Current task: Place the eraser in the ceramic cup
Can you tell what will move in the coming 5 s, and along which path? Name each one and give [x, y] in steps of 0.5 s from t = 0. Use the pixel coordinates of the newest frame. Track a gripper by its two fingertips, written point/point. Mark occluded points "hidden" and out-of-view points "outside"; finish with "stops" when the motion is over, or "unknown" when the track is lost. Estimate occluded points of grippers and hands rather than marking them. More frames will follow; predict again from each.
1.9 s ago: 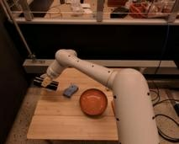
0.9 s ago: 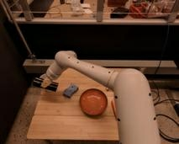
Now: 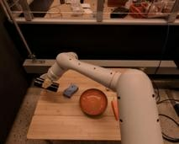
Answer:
black striped eraser: [47, 85] [47, 85] [48, 85] [50, 84] [51, 83] [53, 82] [54, 82] [54, 81] stops
robot's right gripper: [46, 84]/[46, 83] [46, 84]/[47, 83] [47, 84]/[48, 83] [49, 84]/[49, 83] [50, 83]/[51, 82] [52, 82]/[52, 81] [53, 81]/[53, 80] [53, 81]/[54, 79] stops

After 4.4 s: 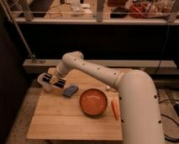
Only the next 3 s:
robot's right gripper: [53, 80]/[54, 79] [53, 80]/[54, 78] [54, 79]/[54, 78] [53, 81]/[55, 76] [52, 81]/[55, 74] [52, 82]/[57, 72] [51, 83]/[58, 71]

